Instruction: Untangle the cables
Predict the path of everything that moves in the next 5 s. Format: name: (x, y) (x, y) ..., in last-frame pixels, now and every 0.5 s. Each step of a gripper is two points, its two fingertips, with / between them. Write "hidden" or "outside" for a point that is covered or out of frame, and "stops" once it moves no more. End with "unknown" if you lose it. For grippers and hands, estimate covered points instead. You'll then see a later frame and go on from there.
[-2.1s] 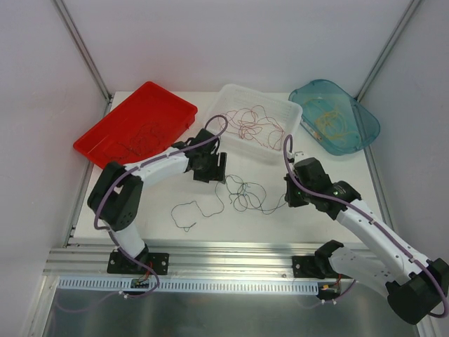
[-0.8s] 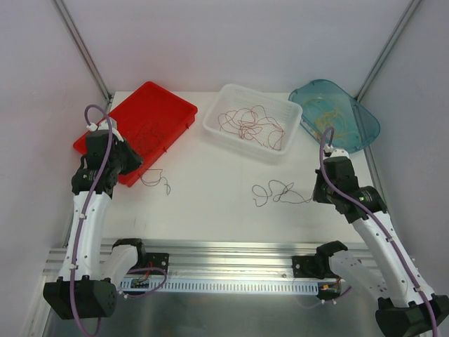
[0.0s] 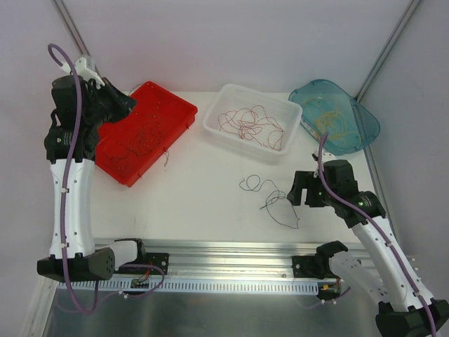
thin black cable: (150, 123) (135, 93) (145, 122) (148, 132) stops
thin black cable: (271, 199) (271, 199) (271, 199) (271, 199) (271, 199) (271, 199) (270, 190) (266, 202) (262, 207) (256, 200) (247, 183)
robot's left gripper: (135, 100)/(136, 99) (117, 69)/(118, 69) (132, 128)/(144, 122) (136, 142)/(161, 135) (182, 200)/(203, 201) (202, 210)/(224, 214) (224, 205)/(245, 212) (238, 191)/(256, 200) (247, 188)/(258, 197) (247, 183)/(247, 184) (232, 172)/(233, 172)
robot's right gripper: (289, 196)/(311, 196) (289, 197)/(310, 196) (286, 200)/(307, 198) (281, 198)/(301, 198) (282, 196)/(291, 197) (281, 193)/(282, 193) (278, 178)/(278, 178) (271, 182)/(271, 182) (262, 191)/(262, 191) (263, 190)/(271, 185) (267, 193)/(278, 190)

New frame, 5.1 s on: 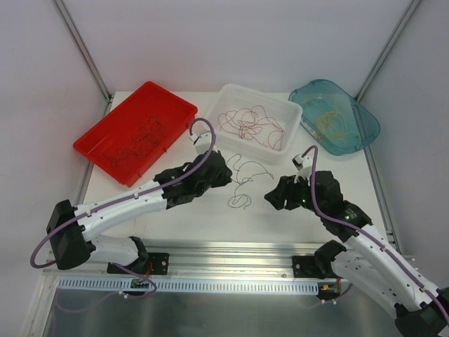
thin black cable: (246, 180) (245, 177) (243, 176) (236, 175) (233, 173) (231, 176) (231, 184) (232, 193) (233, 201) (216, 171) (186, 119)
robot's left gripper: (230, 172)/(231, 172) (230, 168)/(231, 168) (230, 168)/(231, 167) (170, 145)/(171, 144) (116, 149)/(117, 149) (118, 151)/(118, 151) (189, 168)/(193, 166) (218, 182)/(233, 186) (226, 191)/(236, 199) (225, 179)/(226, 180) (166, 77)/(167, 77)
robot's right gripper: (265, 196)/(276, 192) (242, 199)/(253, 195) (239, 191)/(241, 190) (274, 186)/(274, 186) (313, 176)/(313, 176) (305, 176)/(305, 176) (268, 183)/(268, 183) (243, 192)/(243, 192) (240, 192)/(240, 192) (245, 197)/(257, 187) (274, 195)/(296, 183)

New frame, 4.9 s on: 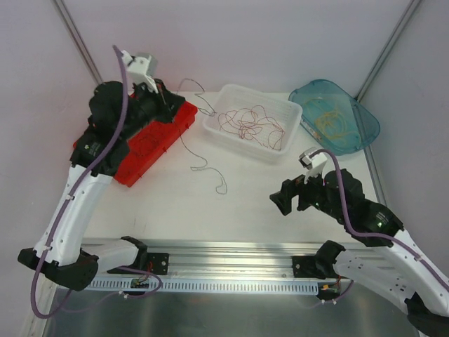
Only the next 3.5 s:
thin black cable: (197, 137) (138, 75) (140, 121) (144, 133) stops
robot's left gripper: (184, 97)/(185, 98) (111, 29)/(112, 29) (131, 109)/(132, 109) (116, 132)/(139, 124) (94, 128)/(122, 116) (77, 182)/(110, 173) (86, 208)/(116, 198) (87, 208)/(117, 197)
robot's right gripper: (271, 195)/(292, 183) (273, 197)/(295, 185) (268, 201)/(289, 189) (269, 201)/(290, 188) (294, 188)/(321, 181) (338, 191)/(367, 193) (341, 202)/(369, 204) (339, 202)/(366, 205)

